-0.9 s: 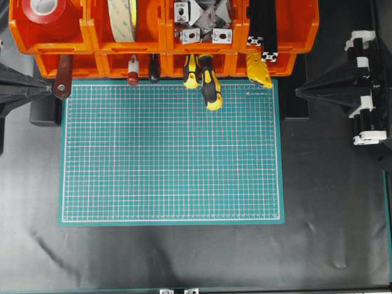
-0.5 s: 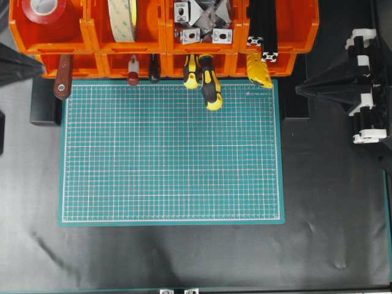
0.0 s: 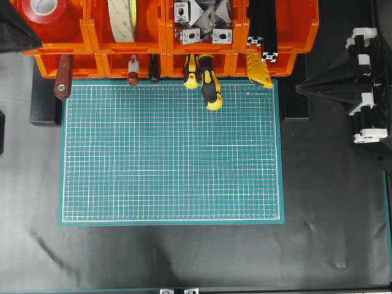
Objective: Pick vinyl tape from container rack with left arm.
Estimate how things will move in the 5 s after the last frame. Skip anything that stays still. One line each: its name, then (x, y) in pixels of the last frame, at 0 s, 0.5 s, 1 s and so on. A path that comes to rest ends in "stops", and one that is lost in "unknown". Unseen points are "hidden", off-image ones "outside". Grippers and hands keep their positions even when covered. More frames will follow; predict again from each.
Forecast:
red vinyl tape roll: (44, 4) (44, 4) (46, 5) (47, 5) (59, 25) (86, 74) (114, 124) (137, 158) (155, 169) hidden hidden
robot's left gripper: (24, 38) (33, 18) (39, 22) (42, 25) (43, 22) (31, 5) (58, 114) (117, 172) (148, 185) (154, 183) (159, 176)
robot's right gripper: (314, 85) (314, 86) (315, 86) (315, 86) (316, 86) (320, 85) (324, 84) (328, 82) (339, 76) stops

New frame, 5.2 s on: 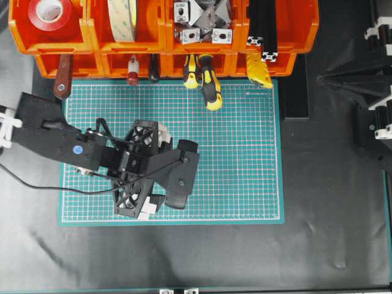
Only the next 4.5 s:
robot's left gripper: (164, 177) (119, 162) (15, 139) outside outside outside outside outside outside outside
robot's right gripper: (339, 75) (339, 75) (339, 75) (338, 75) (338, 75) (338, 75) (338, 75) (339, 75) (342, 76) (354, 70)

